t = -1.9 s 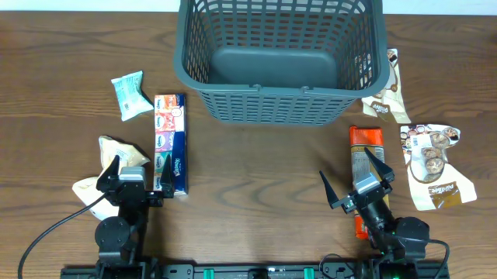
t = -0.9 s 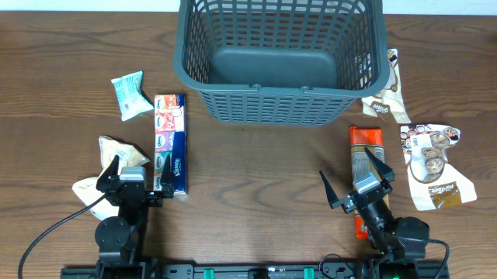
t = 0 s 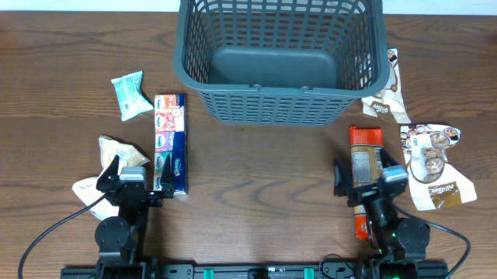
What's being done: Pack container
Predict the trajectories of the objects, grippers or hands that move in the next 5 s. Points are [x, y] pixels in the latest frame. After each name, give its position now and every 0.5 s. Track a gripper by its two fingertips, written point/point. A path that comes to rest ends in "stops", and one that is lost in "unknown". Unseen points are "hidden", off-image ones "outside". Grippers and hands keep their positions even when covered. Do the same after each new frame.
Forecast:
robot's right gripper: [341, 158]/[380, 151] [368, 156]/[407, 164] [362, 163]/[400, 171] [368, 163]/[410, 177] [366, 163]/[410, 168] [364, 161]/[406, 161] [360, 163]/[401, 165] [350, 165]/[387, 168] [345, 177]/[381, 181] [345, 170]/[380, 175] [348, 171]/[375, 174]

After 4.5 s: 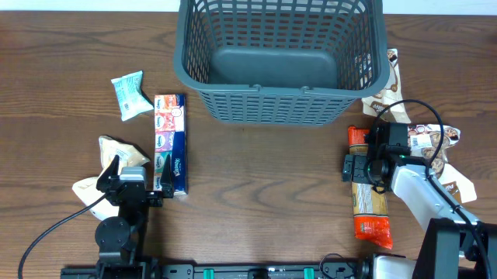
red-ended spaghetti packet: [369, 187] [365, 187] [364, 186] [362, 181] [377, 163] [404, 137] [431, 111] [432, 52] [371, 12] [300, 31] [293, 54]
robot's right gripper: [345, 170]/[380, 175] [348, 171]/[375, 174] [357, 171]/[364, 171] [360, 166]/[361, 166] [370, 159]/[372, 160] [398, 138]/[399, 138] [436, 97]/[437, 97] [422, 33]/[424, 33] outside [290, 18]/[290, 16] [279, 51]/[280, 50]

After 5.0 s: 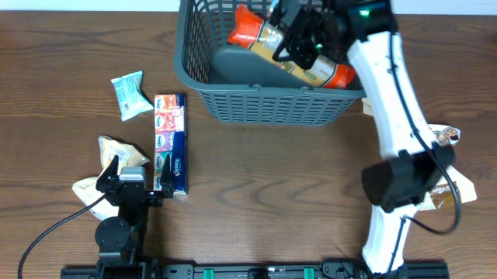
red-ended spaghetti packet: [293, 54] [290, 72] [284, 88] stops
robot's right gripper: [279, 51]/[280, 50] [275, 71]/[281, 60] [269, 55]/[285, 32] outside [462, 79]/outside [432, 125]/[478, 137] [423, 151]/[462, 152] [437, 154]/[475, 148] [432, 160]/[466, 158] [427, 161]/[457, 161] [434, 158]/[444, 158]

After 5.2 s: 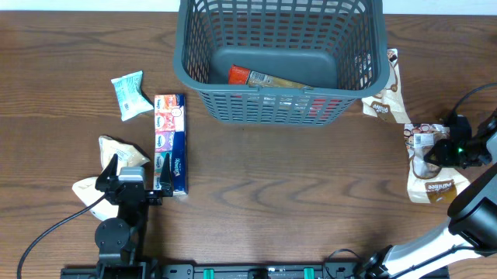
cream and brown mushroom pouch: [434, 164] [436, 154] [452, 120] [442, 63] [344, 32] [290, 46] [275, 66] [271, 70] stops
cream and brown mushroom pouch: [381, 87] [383, 82] [384, 77] [384, 80] [384, 80] [384, 80] [384, 80] hidden hidden hidden [384, 80]
robot's right gripper: [435, 157]/[441, 157] [436, 151]/[436, 151] [467, 109]/[467, 109] [482, 21]/[482, 21] outside [284, 28]/[284, 28] [279, 65]/[280, 64] [275, 66]/[282, 52] outside outside outside

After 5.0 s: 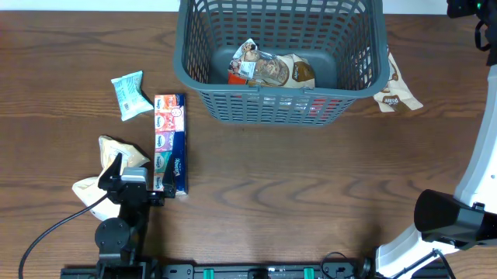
robot's right gripper: outside outside outside outside outside [421, 11]/[437, 6] [401, 33]/[416, 29] [381, 61]/[401, 56] [375, 69]/[399, 64] [368, 83]/[391, 78] [371, 83]/[388, 80]

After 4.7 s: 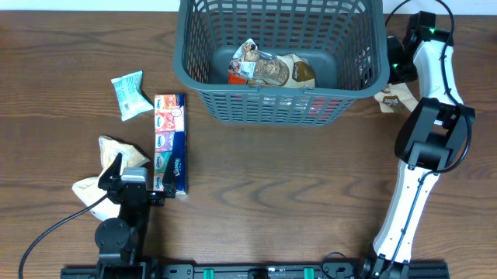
cream and brown mushroom pouch: [385, 81] [386, 77] [386, 76] [395, 62] [421, 32] [439, 6] [351, 17] [309, 33] [293, 52] [289, 68] [286, 75]
robot's right gripper: [368, 83]/[391, 79] [378, 82]/[381, 81] [379, 82]/[380, 81] [383, 74]/[384, 74] [425, 25]/[426, 25] outside [342, 0]/outside [291, 30]/[291, 29] [289, 56]/[289, 56] [289, 76]/[295, 62] [277, 39]/[288, 19]

